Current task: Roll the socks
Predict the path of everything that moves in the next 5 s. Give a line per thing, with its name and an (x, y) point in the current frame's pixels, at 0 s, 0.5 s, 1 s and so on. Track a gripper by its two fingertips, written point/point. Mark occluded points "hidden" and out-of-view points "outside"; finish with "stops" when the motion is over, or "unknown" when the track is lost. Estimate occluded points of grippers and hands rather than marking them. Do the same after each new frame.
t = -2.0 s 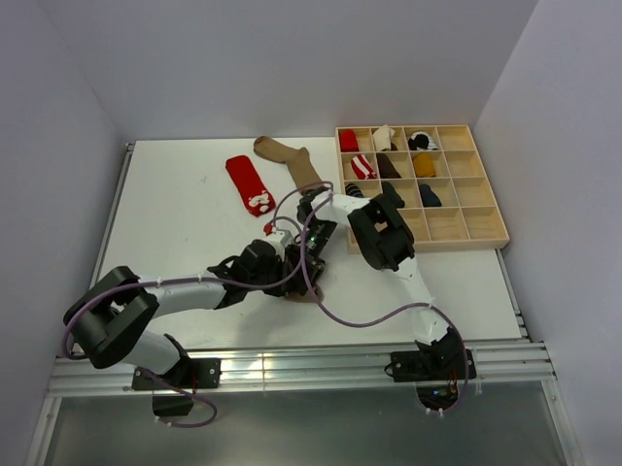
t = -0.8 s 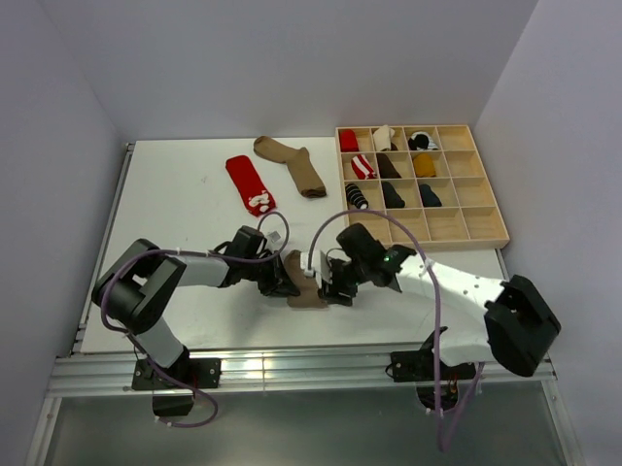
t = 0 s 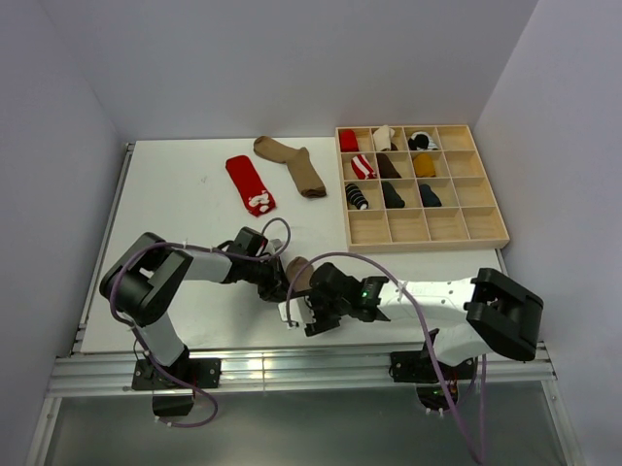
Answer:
taupe brown sock: (302, 282) (299, 284) (296, 286) (296, 286) (299, 286) (302, 284) (304, 282) (304, 282) (304, 286) (303, 296) (301, 301)
robot's left gripper: (298, 302)/(298, 302) (294, 299)/(295, 298) (275, 288)/(281, 285) (272, 276)/(281, 276) (286, 283)/(299, 287) (287, 284)/(300, 289) (291, 287)/(302, 291) (303, 289)/(303, 289) (299, 290)/(299, 290) (301, 307)/(301, 307) (301, 310)/(301, 310)
robot's right gripper: (313, 321)/(308, 302) (306, 305)/(305, 301) (302, 295)/(301, 293) (301, 296)/(301, 294) (302, 294)/(302, 293) (302, 292)/(303, 291) (305, 290)/(306, 289) (308, 289)/(310, 287) (313, 264)/(316, 255) (320, 303)/(318, 286) (314, 317)/(309, 298)

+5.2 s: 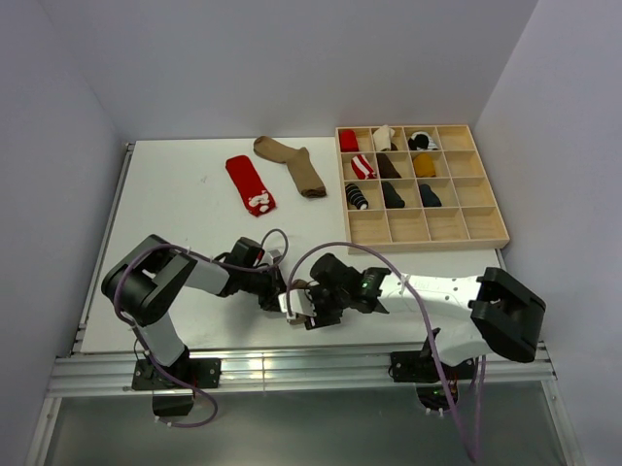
taupe brown sock: (300, 301) (298, 301) (297, 303) (286, 297) (292, 295) (294, 294) stops
robot's left gripper: (300, 310)/(300, 310) (299, 309)/(300, 308) (286, 293)/(292, 289) (260, 286)/(268, 281) (257, 283)/(260, 282) (279, 291)/(290, 293) (282, 288)/(295, 293) (286, 291)/(296, 295) (289, 298)/(291, 298) stops
robot's right gripper: (314, 321)/(310, 304) (308, 316)/(306, 309) (305, 311)/(304, 307) (296, 300)/(295, 297) (302, 299)/(302, 296) (302, 298)/(303, 296) (302, 299)/(303, 296) (302, 299)/(303, 296) (300, 300)/(302, 295) (300, 282)/(304, 275) (316, 267)/(320, 256)

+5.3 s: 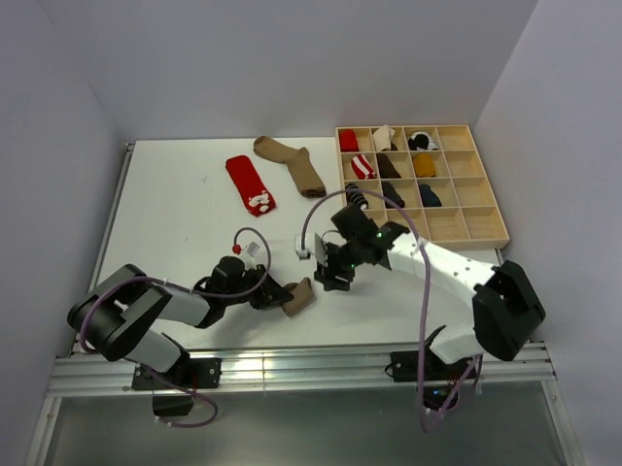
taupe brown sock: (298, 297) (301, 298) (302, 301) (300, 304) (297, 307) (295, 308) (297, 307) (300, 305) (309, 305) (315, 306) (318, 305)
robot's left gripper: (290, 298)/(292, 297) (293, 301)/(295, 300) (293, 304)/(295, 303) (294, 306)/(295, 305) (293, 307)/(294, 306) (285, 297)/(290, 293) (239, 258)/(244, 253) (221, 243)/(226, 240) (252, 250)/(261, 250) (274, 266)/(284, 269) (298, 297)/(311, 305)
robot's right gripper: (324, 289)/(324, 271) (319, 316)/(313, 295) (314, 316)/(307, 296) (311, 317)/(304, 298) (305, 312)/(303, 305) (306, 310)/(304, 304) (306, 308)/(304, 302) (306, 304)/(305, 299) (321, 308)/(321, 304) stops

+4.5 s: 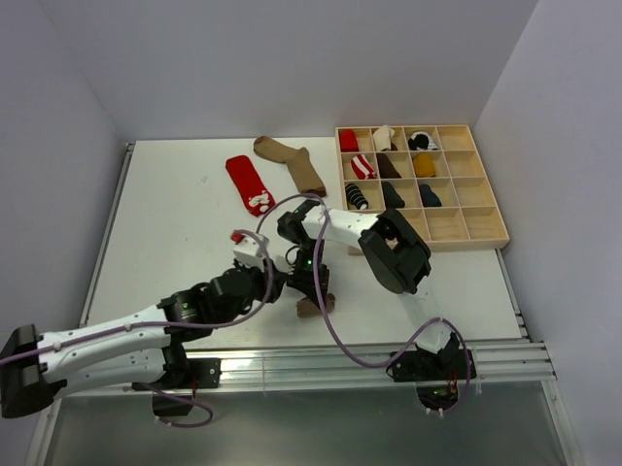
taupe brown sock: (315, 306) (318, 305) (318, 305) (319, 305) (321, 304) (320, 299) (320, 295) (323, 294) (324, 295) hidden (320, 289)
robot's left gripper: (277, 270)/(287, 273) (299, 299)/(311, 307) (301, 296)/(315, 305) (298, 296)/(311, 304) (309, 301)/(312, 302) (309, 298)/(313, 299) (310, 294)/(314, 295) (312, 293)/(315, 294) (314, 292)/(318, 293) stops
robot's right gripper: (321, 307)/(322, 304) (321, 306)/(322, 304) (321, 306)/(322, 303) (321, 305)/(322, 303) (323, 304)/(324, 302) (322, 298)/(326, 291) (327, 279)/(333, 269) (349, 267)/(356, 253) (342, 295)/(344, 271) (334, 310)/(331, 286) (334, 309)/(329, 286)

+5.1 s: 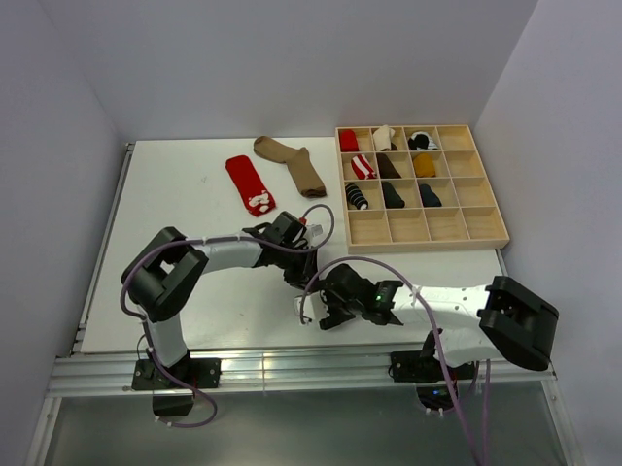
taupe brown sock: (320, 289) hidden hidden (331, 239) (374, 199) (375, 218) (364, 232) stops
robot's left gripper: (318, 293)/(321, 293) (314, 295)/(317, 294) (299, 276)/(305, 274) (282, 245)/(286, 243) (279, 246)/(283, 245) (278, 245)/(281, 244) (278, 248)/(281, 247) stops
robot's right gripper: (332, 307)/(327, 284) (325, 300)/(321, 286) (323, 293)/(321, 283) (331, 272)/(332, 263) (371, 198)/(377, 191) (371, 219)/(378, 213) (364, 236)/(370, 230) (362, 235)/(368, 231) (360, 238)/(370, 231) stops

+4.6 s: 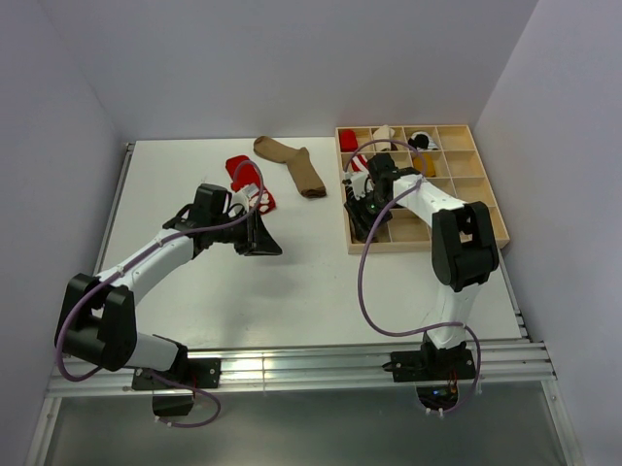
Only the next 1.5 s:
robot's right gripper: (357, 238)/(369, 230) (359, 233)/(372, 225) (359, 222)/(373, 213) (374, 192)/(394, 176)

